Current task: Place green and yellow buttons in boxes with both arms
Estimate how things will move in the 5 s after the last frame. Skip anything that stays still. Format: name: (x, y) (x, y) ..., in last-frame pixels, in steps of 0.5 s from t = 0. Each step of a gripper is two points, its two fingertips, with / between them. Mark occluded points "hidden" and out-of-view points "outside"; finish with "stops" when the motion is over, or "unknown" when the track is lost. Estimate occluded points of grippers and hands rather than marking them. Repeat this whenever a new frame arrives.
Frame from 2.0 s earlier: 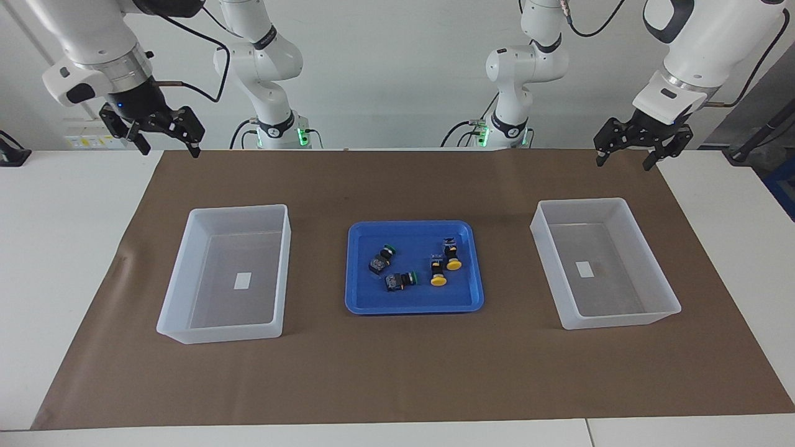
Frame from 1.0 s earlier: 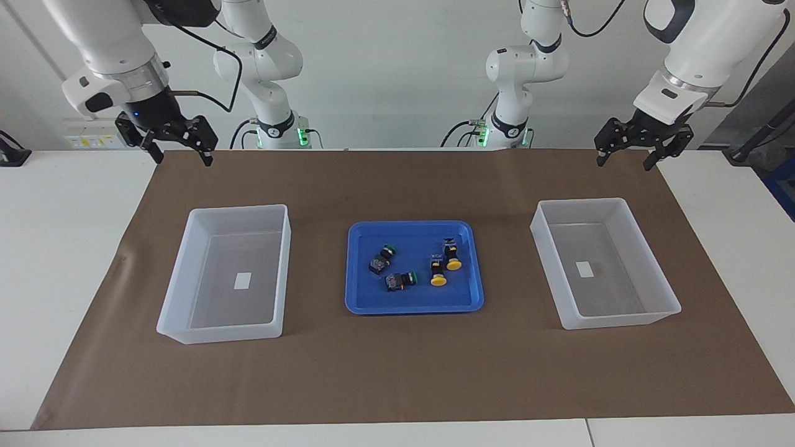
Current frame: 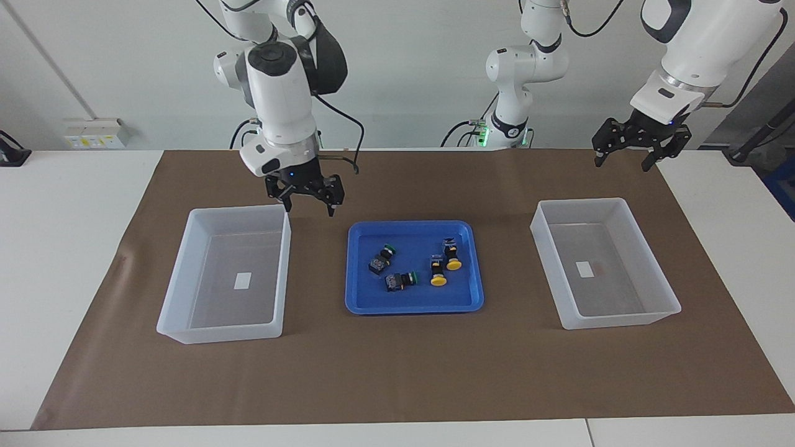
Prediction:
green push button: (381, 260) (381, 260) (381, 260) (381, 260) (377, 259) (371, 254) (323, 246) (222, 262) (209, 279) (221, 290) (230, 293)
yellow push button: (452, 255) (452, 255) (452, 255) (452, 255) (452, 255) (452, 255) (452, 255) (452, 255) (478, 255) (545, 257) (591, 264)
robot's left gripper: (602, 166)/(646, 169) (571, 179)/(617, 185) (519, 206)/(560, 212) (480, 226)/(516, 230) (462, 235)/(496, 239) (461, 240)/(495, 244) (440, 246)/(472, 249) (432, 250)/(462, 253) (444, 252)/(455, 253) (519, 248)/(532, 249) (592, 262)/(604, 262)
robot's right gripper: (304, 220)/(343, 224) (349, 243)/(384, 249) (357, 252)/(391, 258) (361, 253)/(393, 258) (366, 259)/(386, 262) (367, 252)/(382, 254) (300, 240)/(318, 242) (209, 258)/(228, 258) (209, 286)/(227, 285) (215, 290)/(233, 289) (211, 278)/(250, 277)

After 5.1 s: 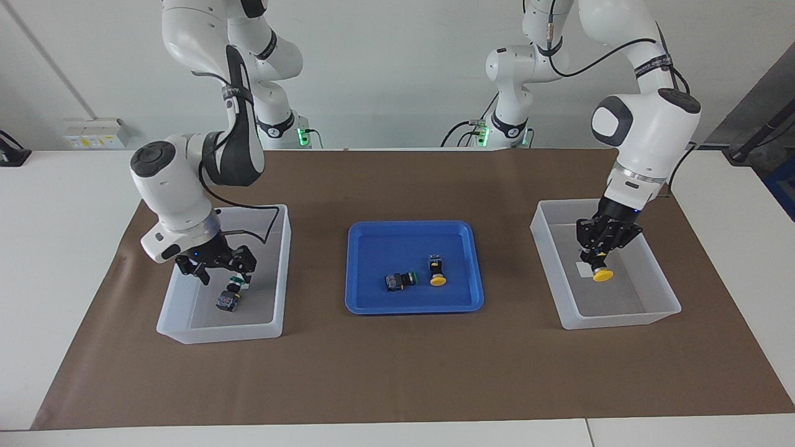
green push button: (400, 281) (400, 281) (400, 281) (400, 281) (398, 281) (372, 274) (305, 268) (245, 272) (245, 268) stops
yellow push button: (599, 266) (609, 283) (596, 293) (591, 298) stops
yellow push button: (437, 271) (437, 271) (437, 271) (437, 271) (437, 271) (437, 271) (437, 271) (437, 271) (436, 271) (438, 272) (465, 273)
robot's left gripper: (599, 265)/(611, 265) (595, 281)/(607, 282) (586, 289)/(598, 289) (583, 291)/(604, 293) (593, 282)/(629, 284) (518, 283)/(554, 284) (438, 272)/(471, 273) (425, 266)/(456, 267) (417, 264)/(448, 266) (426, 268)/(437, 268) (469, 269)/(481, 269)
robot's right gripper: (216, 272)/(256, 272) (295, 257)/(332, 262) (366, 263)/(398, 271) (385, 273)/(415, 283) (389, 279)/(407, 286) (375, 272)/(390, 278) (294, 263)/(312, 267) (231, 266)/(250, 268) (237, 259)/(254, 261) (238, 260)/(261, 262) (220, 254)/(257, 257)

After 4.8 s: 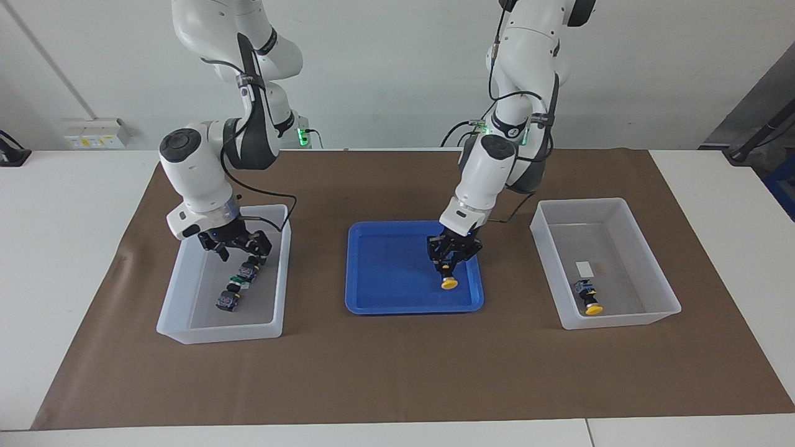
yellow push button: (447, 274) (492, 272) (577, 272) (620, 278) (623, 288) (609, 297) stops
robot's left gripper: (439, 271)/(450, 271) (521, 263)/(534, 262) (588, 266)/(601, 266) (615, 273)/(627, 273) (608, 289)/(620, 288) (600, 290)/(619, 289) (602, 281)/(637, 282) (599, 246)/(638, 249) (563, 210)/(607, 214) (575, 186)/(622, 189) (605, 174)/(651, 177)
robot's right gripper: (227, 259)/(262, 262) (198, 233)/(239, 236) (174, 183)/(219, 183) (167, 172)/(213, 171) stops

